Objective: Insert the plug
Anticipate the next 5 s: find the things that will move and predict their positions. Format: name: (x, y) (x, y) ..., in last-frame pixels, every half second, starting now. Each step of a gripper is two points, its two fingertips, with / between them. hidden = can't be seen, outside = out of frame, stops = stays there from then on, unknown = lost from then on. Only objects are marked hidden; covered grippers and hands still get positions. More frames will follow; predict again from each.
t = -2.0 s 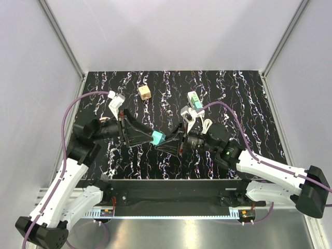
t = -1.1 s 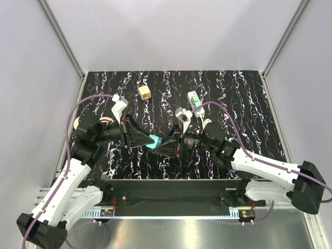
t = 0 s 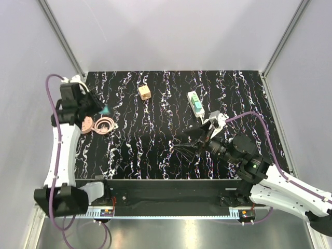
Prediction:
teal plug: (104, 109) (81, 110) (81, 111) (83, 116) (84, 118) (83, 116) (86, 108) (81, 112) (81, 117) stops
robot's left gripper: (100, 107)/(103, 105) (77, 113)/(81, 111) (80, 107)/(83, 105) (82, 116)/(85, 114) (83, 117)/(86, 116) (80, 115)/(84, 114) (82, 109)/(84, 106) (76, 116)/(76, 113) (76, 120)/(76, 117) (76, 119)/(76, 116) (79, 119)/(79, 116)

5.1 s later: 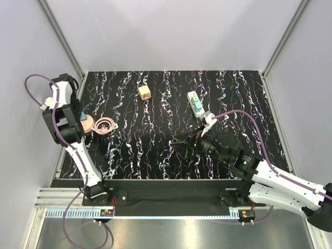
robot's left gripper: (79, 119)/(79, 116) (80, 118)/(80, 115) (80, 117)/(80, 114) (84, 121)/(86, 111) (84, 120)/(88, 110) (82, 115)/(85, 107) (80, 115)/(82, 109) (81, 113)/(82, 111) stops

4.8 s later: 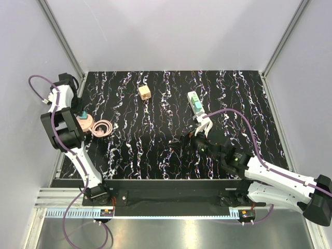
beige cube plug adapter: (145, 92) (145, 92) (145, 92) (145, 92) (145, 92) hidden hidden (161, 114) (165, 135) (167, 128) (160, 114)
robot's left gripper: (81, 116)/(82, 113) (82, 126)/(85, 115) (77, 116)/(84, 103) (108, 119)/(118, 110) (111, 117)/(119, 107) (114, 116)/(121, 106) (115, 116)/(122, 105) (118, 114)/(124, 104) (120, 112)/(126, 102) (134, 115)/(142, 110) (139, 119)/(144, 118)
robot's right gripper: (169, 143)/(183, 135) (169, 143)/(183, 135) (167, 140)/(182, 133) (151, 98)/(167, 95) (142, 92)/(156, 88) (141, 98)/(153, 93) (146, 100)/(153, 96) (162, 117)/(169, 109) (171, 143)/(171, 133) (168, 129)/(175, 126) (163, 119)/(167, 117)

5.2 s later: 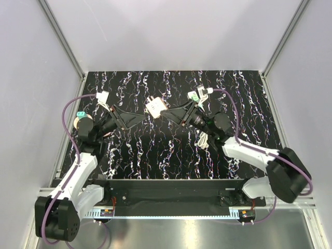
beige cube plug adapter: (156, 107) (154, 109) (154, 112) (155, 125) (156, 140) (157, 143) (157, 142) (153, 133) (149, 112) (147, 105) (141, 104)
robot's left gripper: (144, 115)/(145, 116) (150, 115)/(152, 117) (151, 114)/(153, 115) (152, 127)/(154, 129) (152, 139)/(154, 141) (153, 141)/(155, 144) (154, 142)/(155, 144) (152, 133)/(154, 134) (147, 117)/(148, 115) (146, 112)/(147, 109) (146, 111)/(147, 108)
robot's right gripper: (161, 111)/(162, 110) (159, 112)/(158, 112) (159, 116)/(157, 117) (161, 127)/(159, 126) (162, 137)/(161, 134) (162, 140)/(160, 136) (161, 141)/(159, 138) (157, 132)/(156, 130) (154, 108)/(153, 108) (154, 102)/(152, 104) (152, 105)/(150, 107)

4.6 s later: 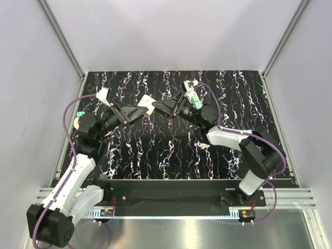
beige cube plug adapter: (147, 105) (139, 104) (115, 110) hidden (80, 115) (79, 117) (77, 121) (76, 120) (77, 121) stops
robot's left gripper: (147, 111)/(147, 108) (146, 113)/(148, 109) (109, 110)/(120, 109) (74, 117)/(87, 117) (71, 118)/(83, 118) (71, 114)/(83, 115) (71, 123)/(82, 124) (73, 123)/(84, 124) stops
robot's right gripper: (152, 103)/(151, 105) (153, 108)/(151, 111) (165, 121)/(164, 125) (172, 133)/(169, 132) (172, 136)/(171, 136) stops

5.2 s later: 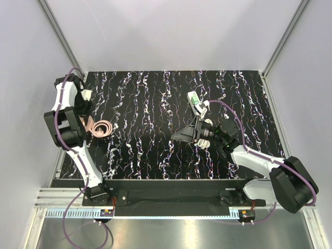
robot's left gripper: (75, 123)/(86, 125) (74, 124)/(84, 125) (73, 126)/(83, 126) (73, 125)/(84, 125) (73, 125)/(83, 124) (73, 125)/(84, 124) (74, 125)/(84, 123) (73, 126)/(89, 123) (72, 124)/(88, 122) (61, 116)/(80, 115) (61, 91)/(80, 86)

